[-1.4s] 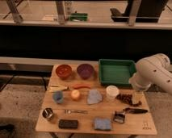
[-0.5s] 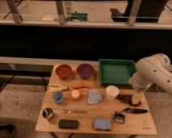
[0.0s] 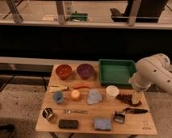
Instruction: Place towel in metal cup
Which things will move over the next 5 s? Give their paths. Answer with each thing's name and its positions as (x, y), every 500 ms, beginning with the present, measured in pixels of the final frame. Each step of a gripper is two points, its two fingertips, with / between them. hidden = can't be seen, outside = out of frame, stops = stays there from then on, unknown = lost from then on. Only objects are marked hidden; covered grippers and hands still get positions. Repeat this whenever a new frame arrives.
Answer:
robot's right gripper: (135, 101)/(130, 81) (135, 101)/(130, 81) (135, 101)/(130, 81) (135, 101)/(130, 81) (129, 106)/(124, 85) (121, 110)/(114, 89) (117, 112)/(109, 92) (112, 114)/(105, 93) (109, 112)/(102, 92) (106, 110)/(100, 91) (104, 109)/(98, 91)

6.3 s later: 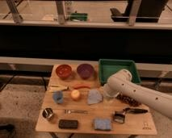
light blue towel: (95, 97) (95, 97) (95, 97) (95, 97) (94, 98) (94, 99) (94, 101) (93, 102) (94, 101) (95, 100) (96, 99)
robot's right gripper: (104, 107)/(100, 89) (105, 106)/(101, 88) (105, 106)/(101, 88) (99, 111)/(94, 93) (98, 106)/(93, 90) (97, 106)/(92, 90) (95, 106)/(91, 91) (95, 103)/(93, 97) (95, 100)/(95, 99) (98, 98)/(98, 97) (102, 98)/(101, 95)

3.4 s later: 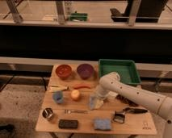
light blue towel: (93, 102) (94, 101) (95, 100) (96, 99) (96, 98) (97, 97) (98, 96) (99, 95) (100, 94) (101, 93) (101, 92)
robot's right gripper: (95, 104)/(93, 96) (95, 100)/(94, 99) (98, 98)/(98, 97) (101, 98)/(101, 96) (102, 96)/(101, 95) (102, 95)/(101, 94) (102, 94)/(101, 93) (101, 93)/(101, 92) (102, 92)/(101, 91) (102, 91)/(101, 90) (102, 91)/(102, 89)

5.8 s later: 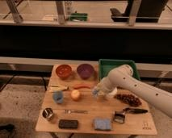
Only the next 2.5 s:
light blue towel: (96, 92) (82, 95) (70, 98) (62, 101) (56, 104) (51, 110)
robot's right gripper: (98, 92)/(97, 90) (84, 94)/(83, 93) (70, 98)/(69, 97) (65, 99)/(65, 98) (58, 102)/(57, 101) (54, 107)/(53, 106)

